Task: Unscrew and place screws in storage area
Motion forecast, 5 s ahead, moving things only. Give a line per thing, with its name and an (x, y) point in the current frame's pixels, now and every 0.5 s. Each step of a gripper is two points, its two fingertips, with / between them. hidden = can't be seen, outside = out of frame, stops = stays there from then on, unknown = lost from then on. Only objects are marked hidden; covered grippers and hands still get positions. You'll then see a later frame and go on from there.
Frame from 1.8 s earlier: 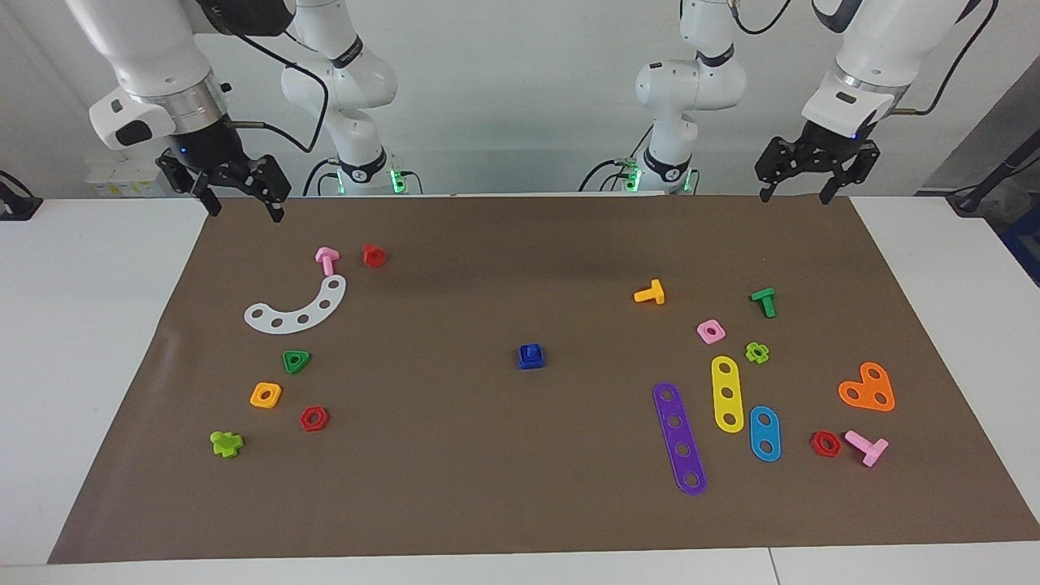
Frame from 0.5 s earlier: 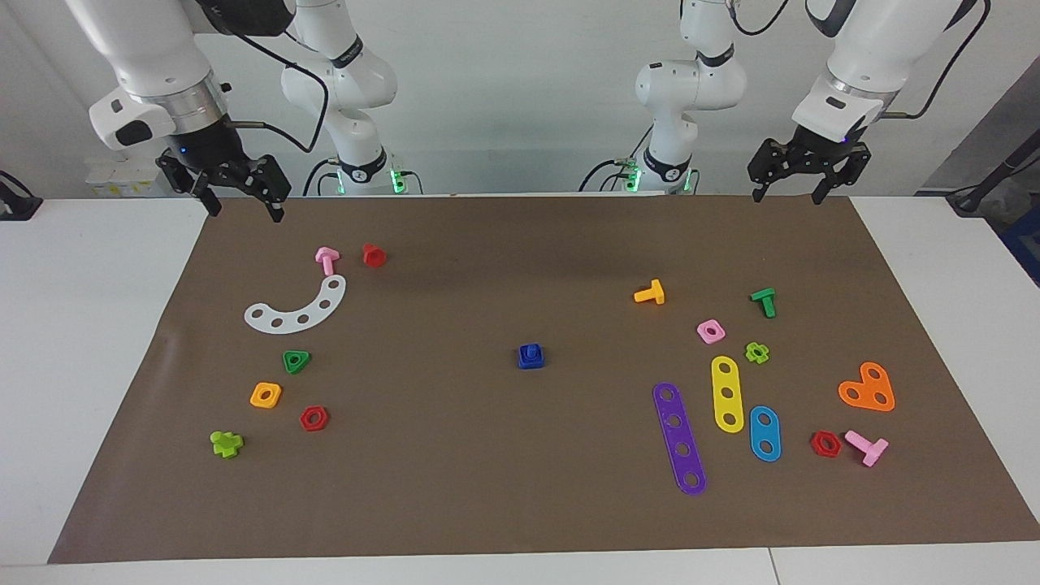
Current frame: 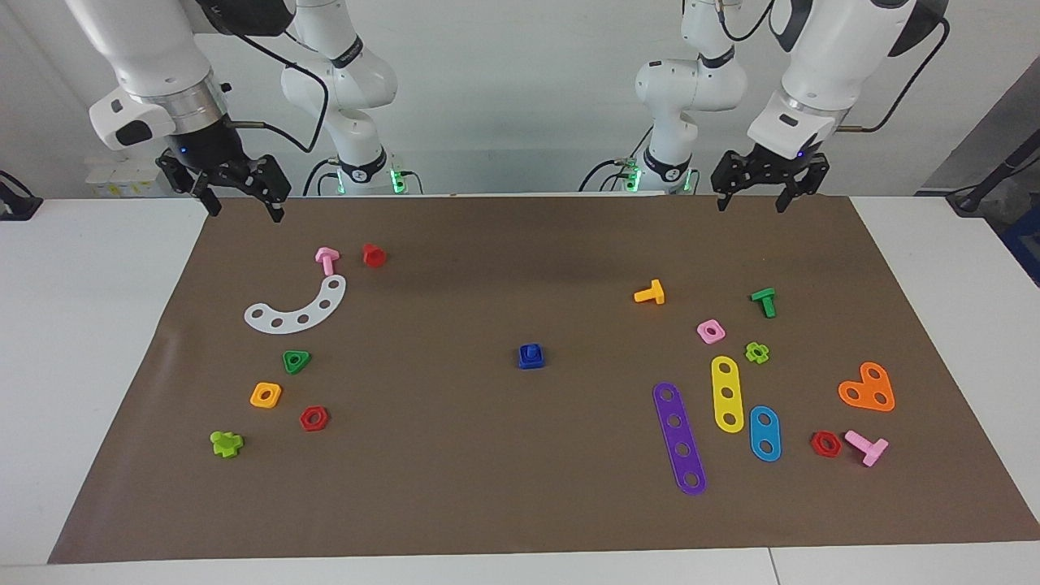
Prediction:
robot's left gripper: (707, 212)/(761, 213) (621, 262)/(671, 259) (567, 305)/(614, 302) (526, 335)/(568, 332) (516, 345)/(556, 343) (514, 351)/(553, 349) (515, 354)/(553, 352) stops

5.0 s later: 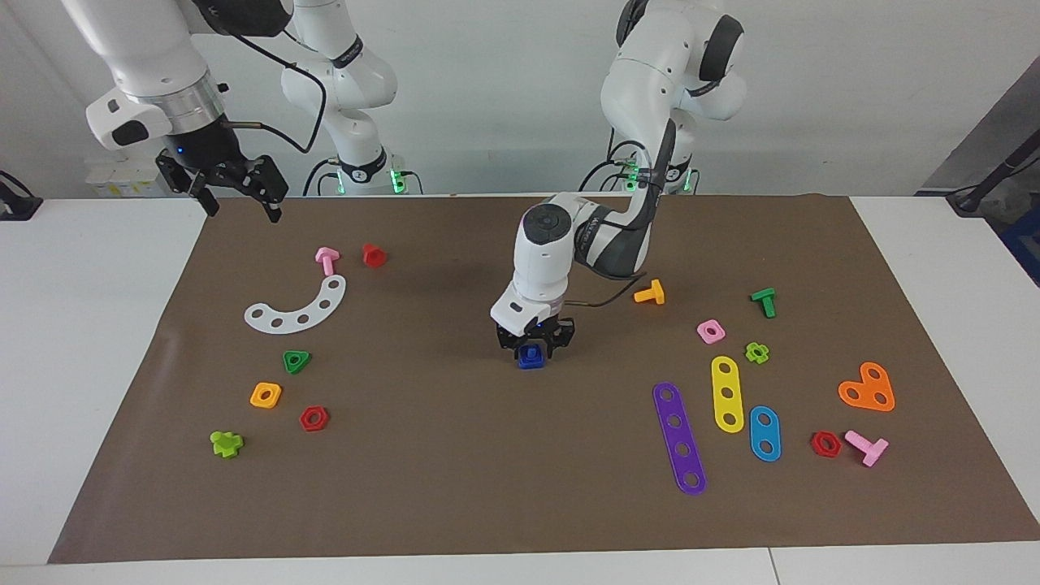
blue square nut: (530, 354) (530, 354) (531, 354) (532, 354) (539, 354) (578, 367) (638, 360) (656, 350) stops
robot's left gripper: (514, 355)/(546, 354) (517, 355)/(544, 355) (520, 356)/(542, 355) (520, 356)/(542, 355) (527, 354)/(550, 352) (572, 369)/(595, 365) (632, 364)/(655, 364) (646, 344)/(669, 346) (655, 331)/(701, 334) (737, 291)/(784, 290) (765, 245)/(814, 241)
robot's right gripper: (217, 212)/(275, 218) (217, 212)/(275, 218) (217, 212)/(275, 218) (217, 212)/(275, 218) (216, 213)/(274, 219) (225, 215)/(283, 219) (347, 266)/(402, 269) (469, 333)/(518, 337) (516, 353)/(560, 356) (523, 360)/(550, 361) (525, 362)/(545, 363)

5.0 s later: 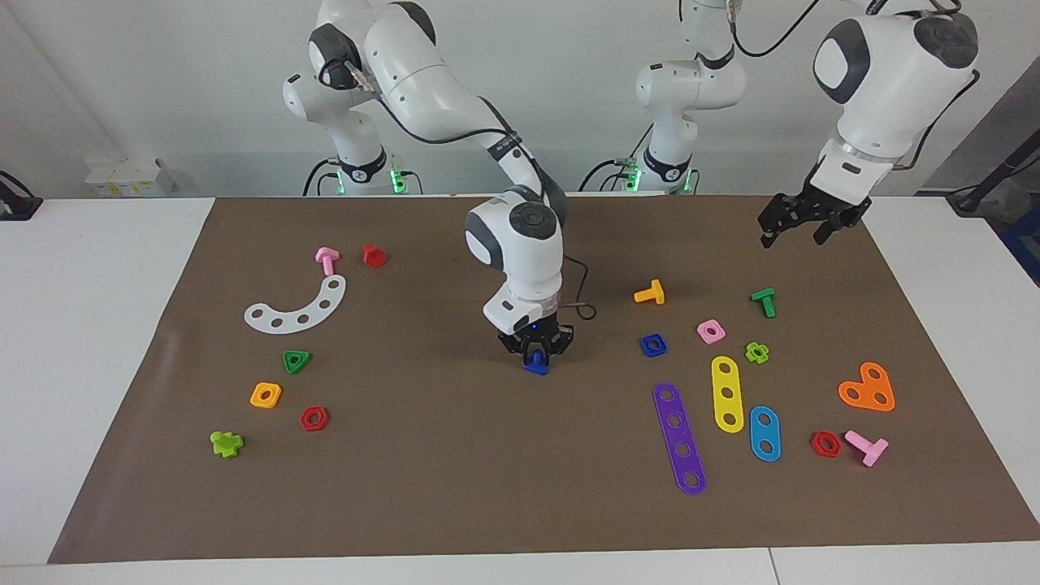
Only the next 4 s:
blue triangular-head screw: (536, 362) (535, 364) (475, 375) (395, 372) (344, 366) stops
robot's left gripper: (765, 246)/(814, 242) (766, 220)/(818, 216) (762, 217)/(814, 214) (763, 219)/(815, 215) (773, 217)/(825, 214) (777, 230)/(829, 226) stops
robot's right gripper: (525, 362)/(546, 363) (530, 364)/(539, 364) (454, 375)/(464, 376) (371, 364)/(380, 365) (335, 363)/(344, 363) (317, 362)/(349, 362) (252, 304)/(305, 307) (207, 201)/(264, 206) (207, 197)/(265, 202)

